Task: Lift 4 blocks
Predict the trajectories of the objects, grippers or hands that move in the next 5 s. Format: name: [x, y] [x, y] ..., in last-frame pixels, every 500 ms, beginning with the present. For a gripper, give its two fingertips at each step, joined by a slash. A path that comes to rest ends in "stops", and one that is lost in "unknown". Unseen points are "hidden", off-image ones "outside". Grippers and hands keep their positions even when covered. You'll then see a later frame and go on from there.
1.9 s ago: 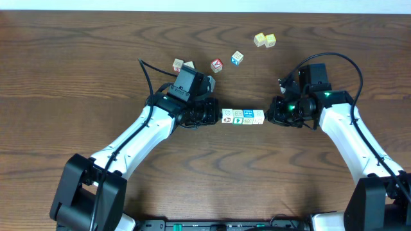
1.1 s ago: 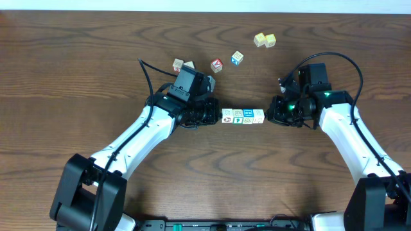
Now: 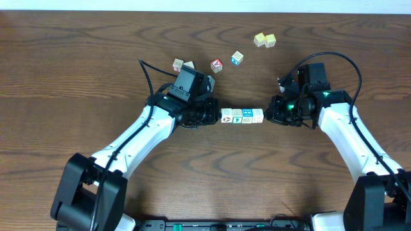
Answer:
white block with soccer ball picture: [227, 116] [226, 116] [226, 116] [227, 121] [227, 124] [227, 127] [227, 128] [228, 128] [229, 129] stops
white block with green face: [237, 116] [236, 117] [236, 117] [237, 121] [237, 124] [236, 127] [237, 128] [238, 128] [238, 130] stops
white block with blue face: [247, 116] [247, 116] [247, 117] [246, 121] [246, 124] [246, 127] [246, 128] [247, 128] [248, 130] [248, 132] [247, 133]
pale white block: [258, 116] [257, 116] [257, 117] [256, 120] [256, 123] [256, 126] [256, 128] [257, 127] [257, 131] stops
robot's left gripper: [221, 116]/[221, 116] [220, 117]/[221, 117] [220, 116]/[221, 116] [221, 124]/[222, 124] [221, 125]/[222, 125] [221, 128]/[222, 127] [222, 127]/[222, 127] [222, 128]/[223, 128] [222, 129]/[223, 129] [223, 131]/[223, 131] [221, 135]/[222, 135]
robot's right gripper: [262, 115]/[262, 115] [262, 114]/[262, 114] [262, 117]/[262, 117] [261, 116]/[261, 116] [260, 122]/[260, 122] [260, 126]/[260, 126] [261, 126]/[261, 126] [262, 126]/[262, 126] [263, 127]/[263, 127] [261, 134]/[261, 134] [261, 133]/[261, 133]

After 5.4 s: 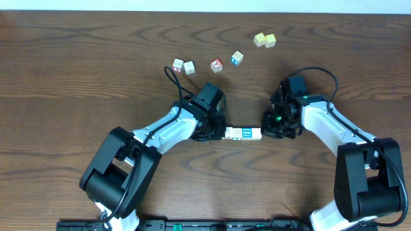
robot's left gripper: [218, 135]/[222, 135] [206, 137]/[209, 137] [159, 122]/[182, 115] [127, 144]/[152, 134] [127, 150]/[151, 139] stops
robot's right gripper: [262, 133]/[262, 133] [269, 136]/[275, 137] [288, 125]/[299, 127] [294, 152]/[331, 156] [301, 165]/[339, 168] [302, 163]/[338, 170] [304, 142]/[342, 144] [303, 128]/[342, 124] [293, 132]/[330, 125] [290, 132]/[326, 127] [289, 134]/[324, 129]

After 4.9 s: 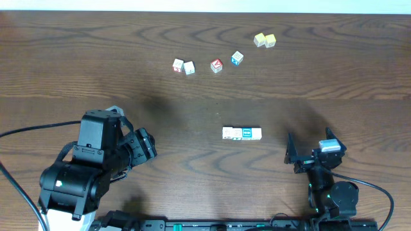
robot's left gripper: [127, 150]/[152, 139] [127, 150]/[152, 139] [122, 147]/[148, 141] [111, 140]/[140, 143] [109, 127]/[137, 128] [112, 131]/[138, 131] stops

